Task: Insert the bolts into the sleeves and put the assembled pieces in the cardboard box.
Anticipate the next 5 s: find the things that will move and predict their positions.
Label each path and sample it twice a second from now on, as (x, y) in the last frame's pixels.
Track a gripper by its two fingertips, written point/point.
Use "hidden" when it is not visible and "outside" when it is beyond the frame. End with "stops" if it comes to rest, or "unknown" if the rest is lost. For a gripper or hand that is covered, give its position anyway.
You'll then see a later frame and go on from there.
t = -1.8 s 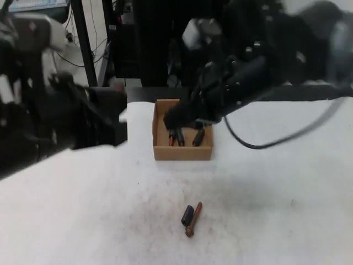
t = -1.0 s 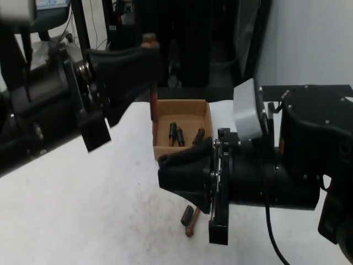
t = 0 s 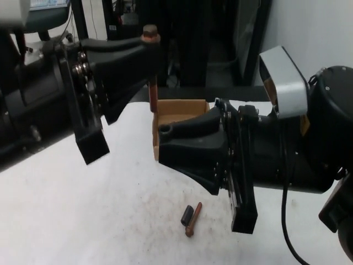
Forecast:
rusty bolt: (152, 68) (148, 53) (142, 60) (142, 59) (148, 82) (149, 86) (152, 96) (159, 110) (165, 113) (167, 109) (170, 121)
black sleeve: (165, 142) (166, 134) (161, 144) (157, 150) (154, 146) (154, 150) (156, 149) (163, 143) (169, 137) (171, 132) (172, 132)
left gripper: (159, 60)/(154, 52) (156, 39)/(151, 34) (149, 49)/(145, 43) (149, 46)/(145, 41) (153, 72)/(148, 64) (155, 76)/(150, 68) (158, 85)/(153, 77) (164, 101)/(158, 93) (167, 109)/(158, 96) (167, 108)/(156, 88) (170, 110)/(154, 87)
right gripper: (160, 153)/(164, 137) (161, 145)/(164, 130) (154, 153)/(158, 139) (151, 158)/(154, 144) (148, 155)/(153, 140) (148, 160)/(152, 145) (151, 158)/(155, 143) (159, 150)/(162, 135) (164, 142)/(168, 129) (166, 137)/(170, 124) (167, 137)/(171, 124)

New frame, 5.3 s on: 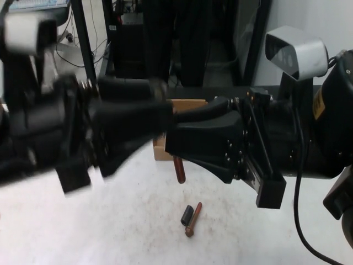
rusty bolt: (174, 142) (187, 136) (189, 128) (186, 119) (188, 123) (190, 128) hidden hidden hidden hidden hidden
black sleeve: (173, 132) (184, 125) (187, 119) (184, 114) (185, 117) (189, 125) hidden hidden hidden hidden hidden
bolt with black sleeve: hidden (173, 135) (173, 135) (173, 135) (173, 135) (170, 135) (165, 135) (160, 135) (160, 135) (160, 135) hidden
left gripper: (172, 116)/(154, 92) (150, 91)/(141, 77) (135, 102)/(130, 93) (125, 137)/(121, 131) (120, 155)/(116, 150) (120, 160)/(116, 154) (121, 161)/(117, 155) (121, 160)/(117, 155) (119, 158)/(115, 153) (118, 158)/(114, 153) (99, 140)/(95, 135)
right gripper: (167, 140)/(172, 126) (178, 131)/(182, 121) (182, 123)/(187, 116) (180, 117)/(187, 112) (182, 120)/(189, 116) (180, 121)/(192, 115) (178, 135)/(192, 127) (178, 158)/(189, 147) (194, 231)/(213, 233) (194, 211)/(206, 213) (192, 203)/(205, 207)

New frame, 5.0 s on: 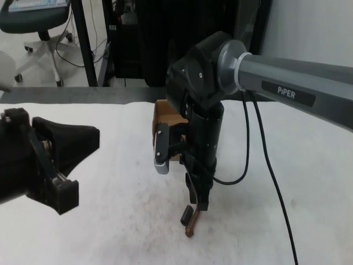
rusty bolt: (194, 220) (191, 218) (189, 216) (189, 216) (189, 216) (189, 216) (186, 214) (186, 214) (187, 220) (187, 225) (191, 227)
black sleeve: (188, 215) (185, 214) (182, 213) (182, 213) (183, 213) (183, 213) (179, 209) (179, 209) hidden hidden hidden
left gripper: (99, 140)/(95, 135) (97, 149)/(93, 144) (94, 158)/(91, 153) stops
right gripper: (192, 203)/(205, 207) (187, 212)/(201, 221) (181, 222)/(197, 235) (182, 213)/(196, 223) (183, 207)/(195, 213) (185, 213)/(195, 218) (181, 214)/(192, 221) (183, 215)/(192, 220) (182, 222)/(191, 229) (182, 230)/(190, 238) (186, 233)/(193, 239)

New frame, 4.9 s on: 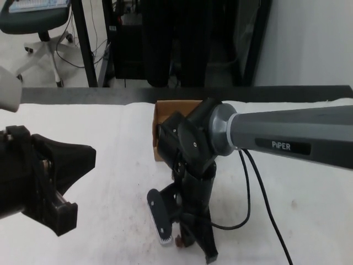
rusty bolt: (188, 230) (206, 214) (211, 211) (211, 211) (212, 205) (223, 178) (247, 122) (272, 115) (297, 120) (300, 126) (299, 131)
left gripper: (95, 158)/(92, 153) (95, 160)/(92, 155) (96, 160)/(93, 155) (96, 160)/(93, 155) (96, 160)/(93, 155) (110, 173)/(106, 166) (145, 206)/(141, 193) (164, 220)/(154, 204) (178, 229)/(163, 212) stops
right gripper: (181, 236)/(189, 245) (202, 219)/(209, 212) (207, 214)/(213, 208) (207, 214)/(213, 207) (208, 207)/(214, 201) (217, 179)/(223, 172) (239, 117)/(245, 111) (263, 109)/(268, 102) (287, 114)/(292, 106) (290, 120)/(295, 112) (289, 126)/(294, 117)

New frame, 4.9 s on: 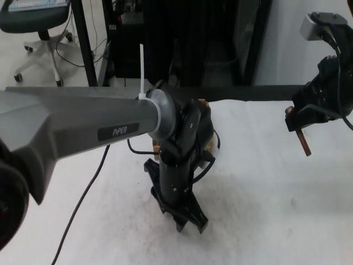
rusty bolt: (299, 131) (299, 131) (299, 131) (290, 114) (267, 70) (244, 27) (220, 6) (209, 20) (194, 47) (178, 77) (181, 78)
black sleeve: (179, 209) (179, 209) (179, 210) (183, 200) (190, 172) (197, 143) (192, 123) (185, 122) (184, 125) (185, 129) (177, 126)
left gripper: (180, 231)/(164, 213) (184, 228)/(168, 211) (185, 225)/(171, 210) (187, 211)/(179, 202) (194, 181)/(188, 172) (202, 151)/(196, 141) (198, 130)/(192, 120) (191, 129)/(185, 118) (190, 132)/(184, 121) (191, 137)/(185, 125) (183, 133)/(176, 122)
right gripper: (289, 126)/(294, 117) (289, 126)/(294, 117) (289, 125)/(294, 116) (280, 108)/(285, 100) (259, 65)/(263, 60) (237, 21)/(241, 19) outside (201, 11)/(206, 4) (188, 36)/(192, 28) (172, 66)/(176, 59) (174, 68)/(178, 60)

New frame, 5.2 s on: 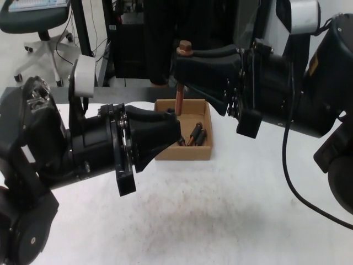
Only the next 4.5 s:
rusty bolt: (182, 78) (182, 79) (183, 76) (182, 85) (182, 88) (183, 86) (185, 82) (186, 79) (186, 82) (186, 82)
black sleeve: (173, 124) (174, 127) (174, 129) (182, 135) (184, 137) (184, 134) (184, 131) stops
left gripper: (179, 131)/(173, 120) (180, 133)/(173, 123) (180, 135)/(174, 124) (187, 142)/(181, 130) (189, 144)/(183, 132) (189, 142)/(183, 130) (190, 138)/(184, 127) stops
right gripper: (175, 68)/(179, 60) (176, 70)/(180, 61) (176, 65)/(180, 57) (176, 74)/(179, 66) (175, 78)/(179, 69) (177, 75)/(181, 66) (179, 70)/(183, 62) (180, 67)/(184, 59) (180, 71)/(184, 62) (179, 71)/(183, 62)

